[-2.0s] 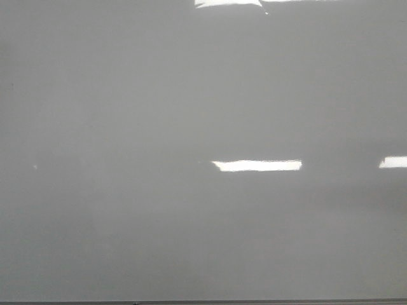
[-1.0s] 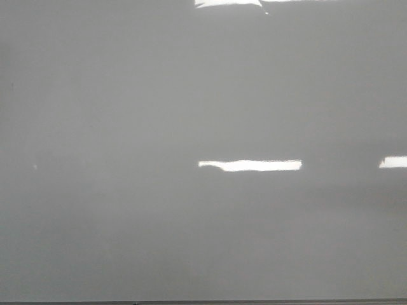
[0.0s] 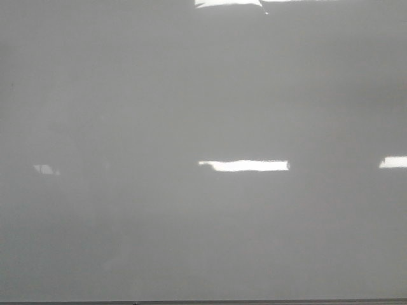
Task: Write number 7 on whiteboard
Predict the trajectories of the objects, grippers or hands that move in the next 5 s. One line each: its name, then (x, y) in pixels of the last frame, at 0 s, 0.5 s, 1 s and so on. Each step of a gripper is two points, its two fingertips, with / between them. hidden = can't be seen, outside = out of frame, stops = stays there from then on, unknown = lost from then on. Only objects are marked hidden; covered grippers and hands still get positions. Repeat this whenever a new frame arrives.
white marker with taped red piece: hidden hidden hidden hidden hidden hidden hidden (32, 33) (82, 66) (137, 104) (192, 142)
left gripper: outside outside outside outside outside outside outside (34, 71)/(22, 66) (81, 108)/(70, 99) (131, 151)/(123, 137) (181, 194)/(176, 176)

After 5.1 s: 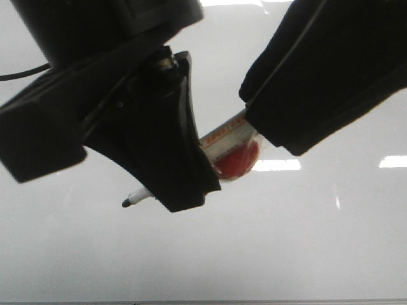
white marker with taped red piece: (203, 151) (211, 142) (311, 85) (348, 14) (318, 16) (300, 22) (333, 36) (322, 52) (329, 26) (331, 15) (328, 12)
left gripper: (192, 203)/(187, 184) (175, 172)/(170, 163) (66, 50)/(62, 37) outside outside outside outside (11, 14)/(3, 8) (185, 58)/(169, 48) (317, 109)/(294, 94) (317, 87)/(284, 75)
right gripper: (266, 133)/(251, 103) (268, 120)/(254, 94) (340, 76)/(328, 60) outside (353, 9)/(346, 1) (323, 16)/(316, 7) (359, 29)/(351, 17) (362, 39)/(353, 26) outside outside outside

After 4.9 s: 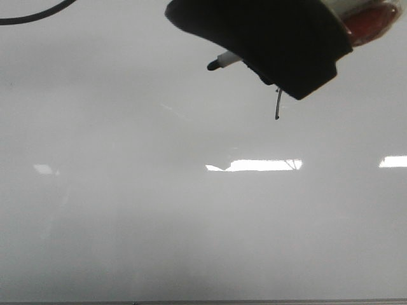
white marker with taped red piece: (328, 11) (326, 17) (134, 14) hidden hidden hidden hidden hidden hidden hidden hidden
left gripper: (319, 85)/(285, 72) (308, 94)/(280, 84) (121, 65)/(99, 62) outside outside outside outside outside outside outside outside

